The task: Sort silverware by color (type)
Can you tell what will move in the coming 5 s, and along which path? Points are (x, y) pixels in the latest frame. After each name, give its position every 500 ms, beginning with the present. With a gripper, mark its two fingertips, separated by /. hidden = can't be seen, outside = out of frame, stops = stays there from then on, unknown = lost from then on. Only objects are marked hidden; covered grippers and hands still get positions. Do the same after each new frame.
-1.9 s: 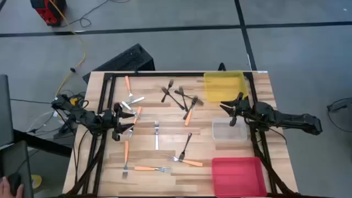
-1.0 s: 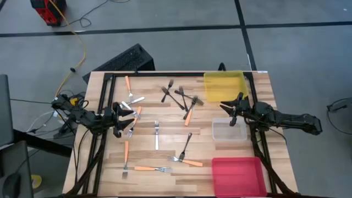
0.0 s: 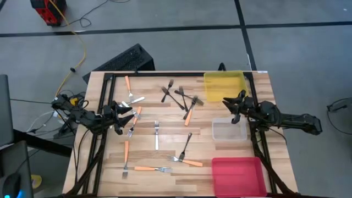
robot's left gripper: (133, 109)/(134, 115) (133, 109)/(134, 116) (133, 111)/(134, 117) (129, 105)/(129, 111) (124, 102)/(124, 109) stops
robot's right gripper: (222, 101)/(223, 98) (223, 101)/(224, 98) (226, 101)/(226, 99) (231, 94)/(232, 89) (223, 90)/(227, 82) (204, 87)/(210, 79) (197, 88)/(202, 80) (189, 94)/(193, 87) (185, 96)/(189, 90) (187, 99)/(191, 93) (189, 99)/(193, 93)

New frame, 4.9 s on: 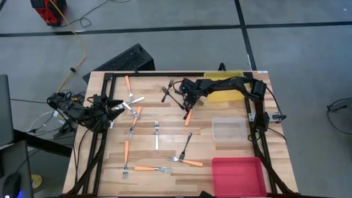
black fork: (190, 98) (190, 98) (191, 97) (192, 96) (189, 92) (190, 97) (197, 117) (210, 137) (225, 155) (240, 172) (235, 175)
robot's left gripper: (124, 102)/(125, 109) (124, 102)/(125, 109) (124, 102)/(125, 109) (123, 102)/(125, 109) (123, 101)/(125, 109) (123, 101)/(125, 108) (123, 100)/(125, 107) (122, 99)/(125, 106) (122, 98)/(124, 105) (121, 98)/(124, 104) (120, 95)/(124, 102)
robot's right gripper: (188, 100)/(192, 93) (190, 98)/(192, 95) (191, 96)/(191, 96) (191, 96)/(191, 96) (188, 91)/(188, 90) (190, 97)/(190, 97) (199, 120)/(199, 119) (213, 143)/(214, 142) (232, 162)/(233, 162) (243, 175)/(243, 175) (236, 178)/(237, 177)

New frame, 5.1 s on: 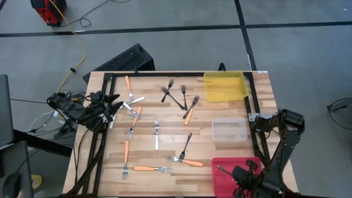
robot's left gripper: (120, 95)/(124, 102) (120, 95)/(124, 102) (120, 95)/(124, 102) (120, 95)/(124, 102) (121, 96)/(124, 103) (121, 97)/(124, 104) (121, 97)/(124, 104) (121, 97)/(125, 104) (122, 98)/(125, 105) (126, 102)/(131, 109) (124, 99)/(131, 105)
robot's right gripper: (236, 178)/(237, 177) (235, 177)/(236, 175) (235, 174)/(236, 172) (229, 171)/(230, 167) (210, 153)/(211, 147) (178, 130)/(181, 124) (160, 125)/(163, 120) (153, 129)/(156, 125) (157, 128)/(160, 124) (164, 125)/(167, 120) (180, 108)/(183, 102)

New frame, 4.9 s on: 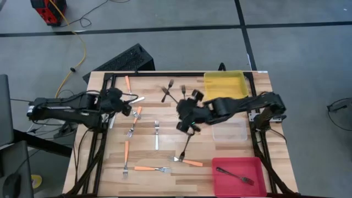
silver fork: (131, 110) (131, 110) (131, 110) (131, 110) (131, 110) (130, 110) (132, 108) (134, 102) (138, 92) (147, 98) (158, 104)
robot's left gripper: (122, 96)/(129, 101) (131, 107)/(133, 115) (132, 106)/(131, 114) (138, 108)/(135, 115) (137, 109)/(135, 116) (136, 112)/(135, 114) (139, 108)/(139, 108) (145, 98)/(145, 98) (141, 90)/(141, 90) (149, 95)/(149, 95) (161, 106)/(161, 106)
robot's right gripper: (178, 110)/(181, 104) (185, 109)/(187, 103) (186, 113)/(188, 107) (189, 113)/(191, 107) (189, 116)/(192, 110) (189, 116)/(192, 110) (190, 119)/(193, 112) (195, 112)/(198, 106) (191, 101)/(190, 97) (186, 104)/(186, 100) (172, 113)/(173, 103)

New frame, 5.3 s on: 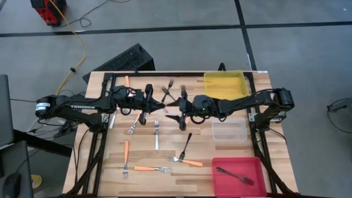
silver fork: (164, 108) (164, 109) (164, 110) (165, 111) (171, 111) (198, 98) (216, 114) (226, 123) (229, 126) stops
robot's left gripper: (165, 106)/(165, 106) (166, 108)/(166, 108) (166, 108)/(166, 108) (166, 109)/(166, 111) (167, 106)/(165, 114) (163, 103)/(162, 112) stops
robot's right gripper: (165, 115)/(166, 105) (163, 116)/(164, 108) (164, 114)/(164, 112) (164, 115)/(164, 113) (170, 113)/(170, 111) (197, 95)/(197, 94) (217, 114)/(218, 113) (228, 126)/(229, 125) (234, 130)/(234, 129) stops

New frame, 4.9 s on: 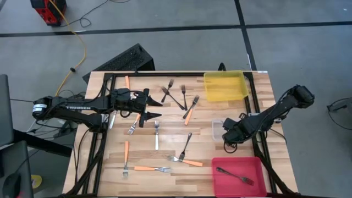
robot's left gripper: (162, 106)/(162, 114) (162, 106)/(162, 114) (162, 106)/(162, 114) (162, 106)/(162, 114) (162, 106)/(162, 114) (162, 105)/(162, 114) (163, 104)/(162, 113) (159, 100)/(158, 109) (152, 100)/(150, 108) (145, 97)/(144, 106) (152, 101)/(152, 110)
robot's right gripper: (233, 130)/(234, 129) (234, 131)/(234, 130) (234, 131)/(235, 130) (233, 131)/(235, 129) (233, 132)/(234, 129) (227, 131)/(228, 128) (220, 120)/(221, 116) (230, 108)/(231, 105) (230, 119)/(230, 115) (226, 118)/(227, 114) (227, 114)/(227, 110)

